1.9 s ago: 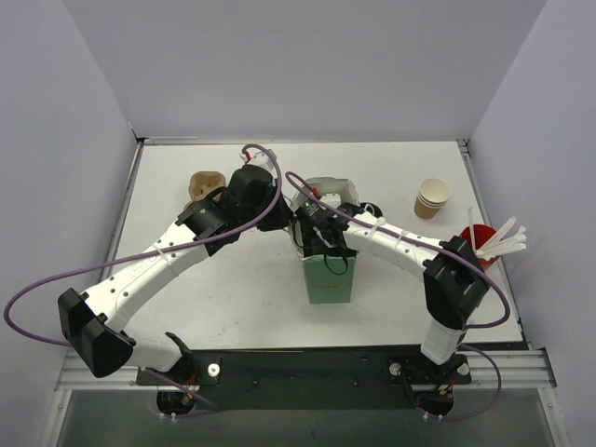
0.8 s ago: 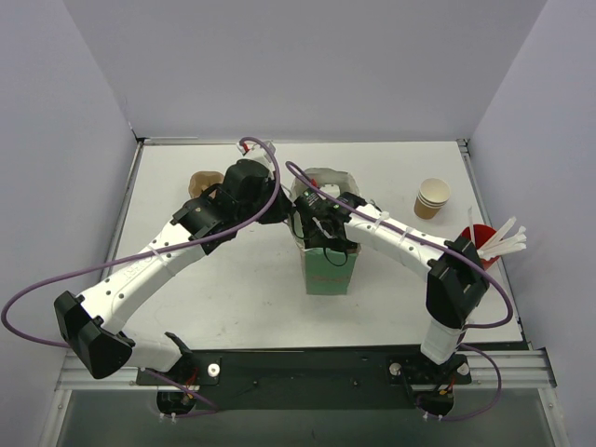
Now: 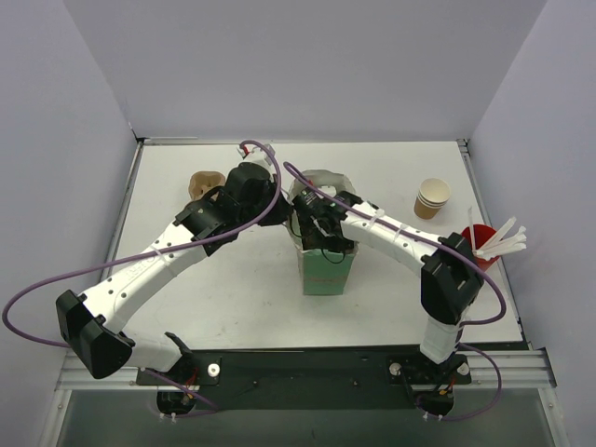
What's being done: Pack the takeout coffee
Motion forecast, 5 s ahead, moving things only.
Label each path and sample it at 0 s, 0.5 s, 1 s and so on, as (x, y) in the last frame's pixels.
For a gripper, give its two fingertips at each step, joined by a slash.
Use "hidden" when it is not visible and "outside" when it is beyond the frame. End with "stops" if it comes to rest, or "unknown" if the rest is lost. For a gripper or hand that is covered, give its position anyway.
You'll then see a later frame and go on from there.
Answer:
green paper bag: (324, 233) (323, 231) (323, 231) (322, 232) (321, 231) (321, 228) (320, 225) stops

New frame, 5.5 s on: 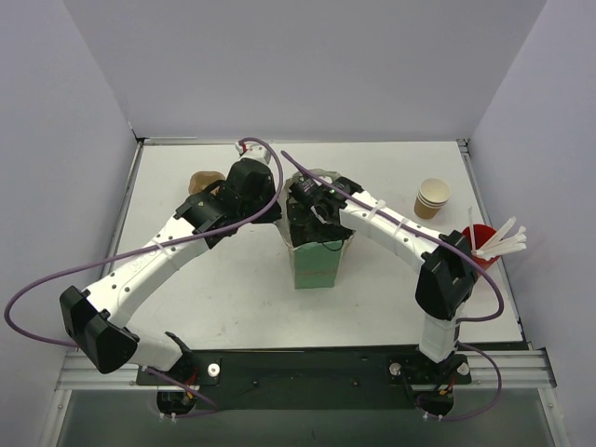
left gripper: (278, 213)/(282, 210) (277, 214)/(281, 211) (278, 214)/(282, 211) (279, 212)/(283, 209) (280, 210)/(284, 208) (280, 209)/(284, 207) (278, 207)/(283, 203) (277, 203)/(282, 198) (275, 199)/(281, 192) (273, 195)/(280, 186) (270, 191)/(279, 180)
right gripper: (296, 241)/(323, 237) (294, 239)/(322, 234) (292, 236)/(321, 231) (293, 233)/(321, 229) (295, 227)/(322, 224) (305, 216)/(329, 214) (342, 211)/(362, 214) (383, 215)/(400, 219) (428, 229)/(442, 233) (450, 227)/(463, 230) (457, 215)/(470, 215)

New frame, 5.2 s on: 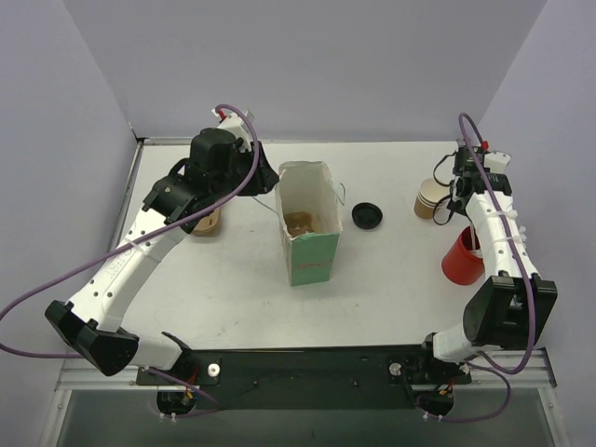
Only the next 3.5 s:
white wrapped straw: (472, 237) (473, 235) (474, 227) (481, 205) (428, 177) (352, 169) (321, 207) hidden
left gripper: (269, 189)/(278, 178) (269, 189)/(278, 177) (266, 187)/(276, 176) (264, 185)/(274, 173) (259, 184)/(269, 171) (251, 182)/(261, 169) (238, 182)/(248, 168) (239, 193)/(250, 178)
right gripper: (461, 209)/(474, 209) (467, 208)/(473, 208) (473, 197)/(479, 197) (478, 177)/(483, 177) (440, 156)/(443, 158) (378, 151)/(381, 156) (328, 185)/(337, 188) (317, 193)/(343, 196)

